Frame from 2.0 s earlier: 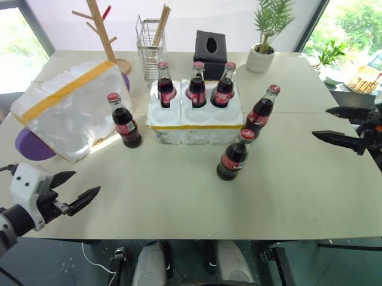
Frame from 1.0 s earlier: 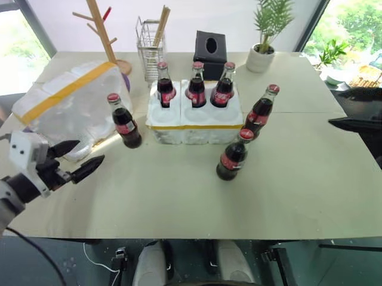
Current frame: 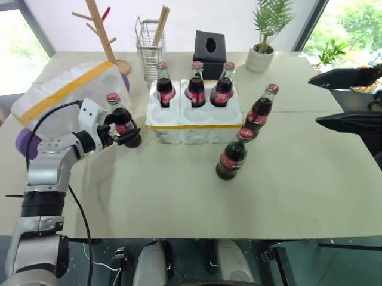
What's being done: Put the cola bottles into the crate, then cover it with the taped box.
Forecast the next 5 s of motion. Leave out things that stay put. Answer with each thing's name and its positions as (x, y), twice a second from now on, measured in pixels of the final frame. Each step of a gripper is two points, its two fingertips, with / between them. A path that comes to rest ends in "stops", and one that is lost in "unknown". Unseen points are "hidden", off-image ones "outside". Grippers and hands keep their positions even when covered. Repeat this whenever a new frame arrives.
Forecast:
glass cola bottle: (124, 122) (123, 127) (149, 67) (154, 82) (159, 97) (165, 106) (161, 107) stops
glass cola bottle: (234, 156) (234, 156) (234, 156) (234, 156) (234, 156) (234, 156) (234, 156) (234, 156) (240, 139) (218, 69) (196, 99)
left gripper: (121, 116)/(141, 129) (125, 120)/(138, 135) (152, 66)/(166, 76) (158, 78)/(170, 91) (163, 90)/(173, 108) (169, 92)/(179, 112) (167, 122)/(168, 151) (178, 127)/(180, 156) (174, 123)/(178, 152) (159, 116)/(167, 143) (154, 112)/(167, 138)
right gripper: (308, 82)/(315, 120) (304, 88)/(304, 122) (301, 80)/(293, 111) (306, 83)/(295, 111) (305, 85)/(294, 112) (297, 97)/(286, 123) (285, 145)/(273, 169) (246, 153)/(233, 172) (237, 139)/(222, 155) (206, 75)/(191, 87) (192, 97)/(181, 110)

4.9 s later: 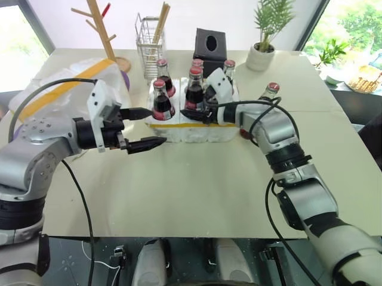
glass cola bottle: (195, 98) (200, 104) (197, 105) stops
glass cola bottle: (259, 114) (259, 114) (259, 114) (259, 114) (261, 110) (251, 96) (240, 89) (232, 97) (223, 105) stops
left gripper: (153, 113)/(167, 139) (158, 108)/(171, 135) (173, 110)/(183, 138) (186, 112)/(193, 141) (183, 109)/(191, 138) (180, 108)/(188, 136) (164, 108)/(174, 136) (128, 111)/(141, 140) (93, 114)/(109, 143) outside (7, 132)/(22, 150)
right gripper: (191, 98)/(180, 111) (195, 92)/(184, 107) (241, 105)/(223, 115) (275, 114)/(251, 119) (267, 107)/(247, 113) (250, 93)/(231, 101) (246, 82)/(228, 94) (260, 78)/(243, 96) (273, 75)/(258, 98) (276, 58)/(266, 83) (276, 52)/(266, 77)

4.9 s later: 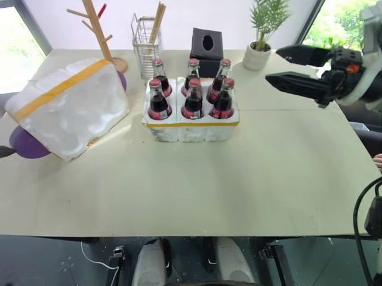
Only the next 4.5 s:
white foam box with yellow tape: (72, 110) (72, 110) (77, 100) (114, 26) (170, 37) (189, 48) (198, 63) (199, 79) (198, 85) (198, 85)
left gripper: (0, 132)/(16, 151) (35, 131)/(45, 148) (38, 123)/(48, 136) (61, 51)/(72, 61) (104, 45)/(101, 53) (120, 47)/(116, 55) (136, 52)/(132, 61) (141, 69)/(138, 78) (115, 96)/(123, 109) (97, 107)/(110, 122)
right gripper: (275, 52)/(265, 77) (282, 51)/(270, 77) (283, 68)/(271, 93) (293, 80)/(278, 102) (304, 83)/(286, 104) (299, 90)/(282, 110) (296, 91)/(279, 111) (292, 91)/(275, 112) (289, 95)/(273, 115) (286, 100)/(272, 119)

